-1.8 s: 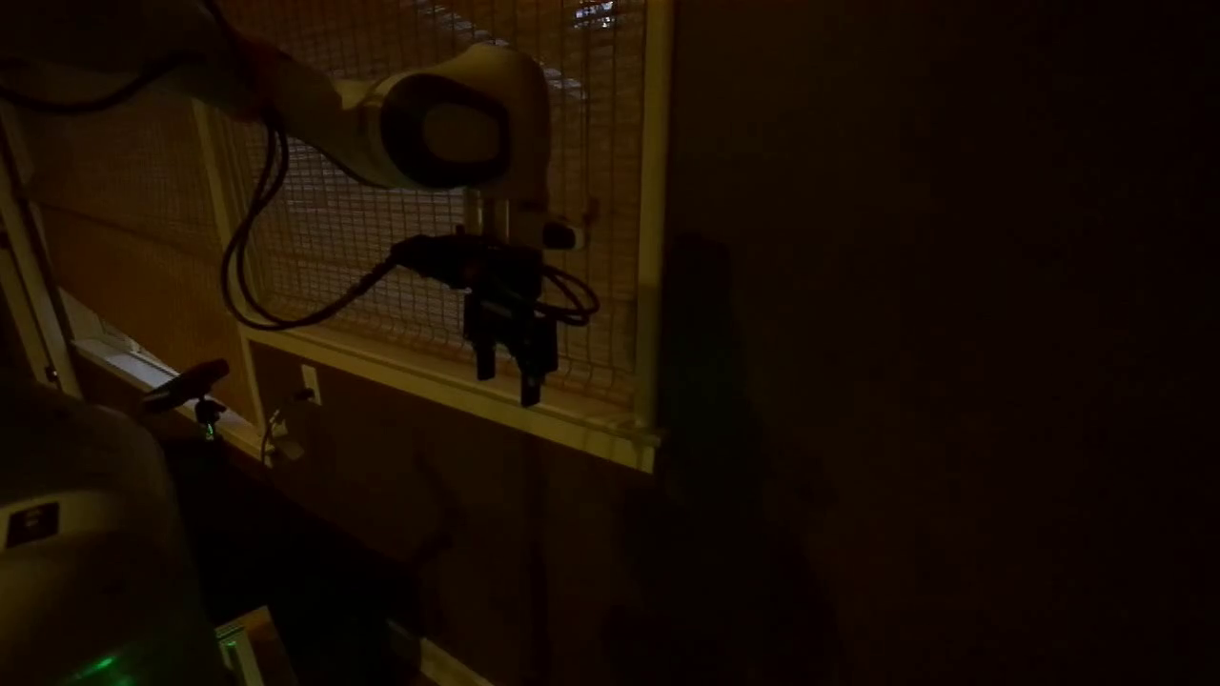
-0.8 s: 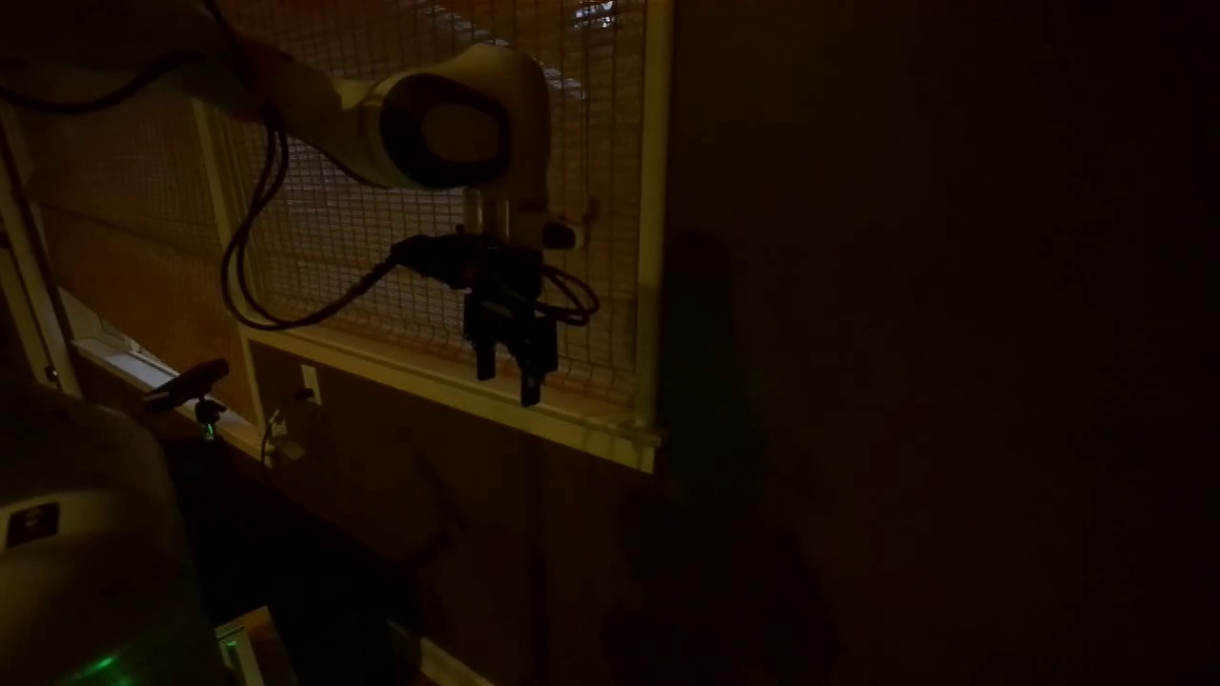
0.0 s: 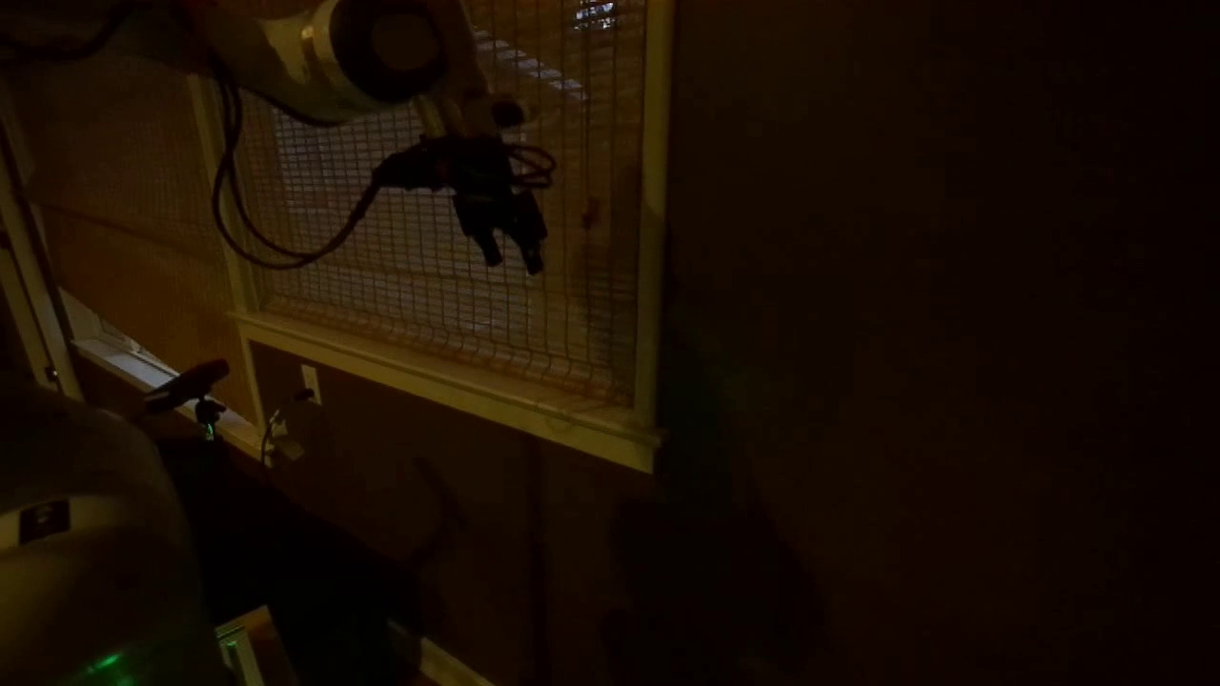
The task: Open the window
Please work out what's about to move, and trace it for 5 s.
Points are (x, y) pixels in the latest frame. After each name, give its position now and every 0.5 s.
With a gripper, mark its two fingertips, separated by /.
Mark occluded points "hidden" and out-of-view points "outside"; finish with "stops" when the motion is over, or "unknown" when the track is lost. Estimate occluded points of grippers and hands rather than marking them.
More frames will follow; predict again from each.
blind pull cord with wooden tassels: (591, 122) (591, 122) (591, 122) (591, 122) (591, 122) (587, 122) (583, 122) (578, 125) (573, 138) (568, 151) (564, 162)
black two-finger robot gripper: (494, 263)/(536, 272) (500, 240)/(542, 248) (507, 217)/(549, 223) (529, 196)/(571, 202) (551, 175)/(593, 181) (557, 183)/(587, 187) (563, 190)/(581, 193) (567, 201)/(574, 203) (560, 227)/(568, 229) (554, 252)/(561, 254) (549, 275)/(557, 277)

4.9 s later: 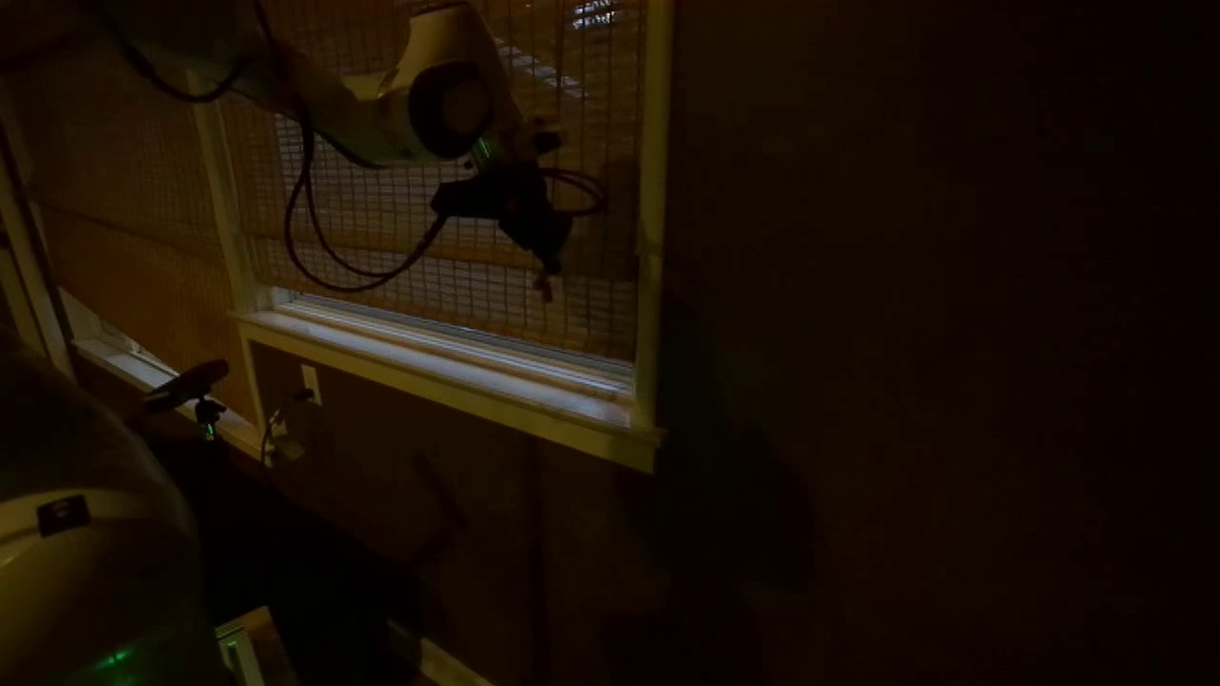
bamboo window blind: (440, 160) (440, 155) (439, 149) (437, 141) (437, 131) (435, 119) (435, 109) stops
blind pull cord with wooden tassels: (564, 160) (563, 168) (563, 176) (561, 188) (559, 205) (559, 224) (557, 241) (556, 248) (555, 252) (571, 252) (581, 252)
black two-finger robot gripper: (549, 271)/(557, 272) (551, 286)/(558, 288) (552, 301)/(560, 303) (552, 325)/(559, 327) (548, 358)/(556, 360) (546, 396)/(554, 398) (545, 431)/(552, 433) (540, 445)/(548, 447) (536, 452)/(543, 454) (504, 524)/(529, 538) (465, 577)/(511, 600)

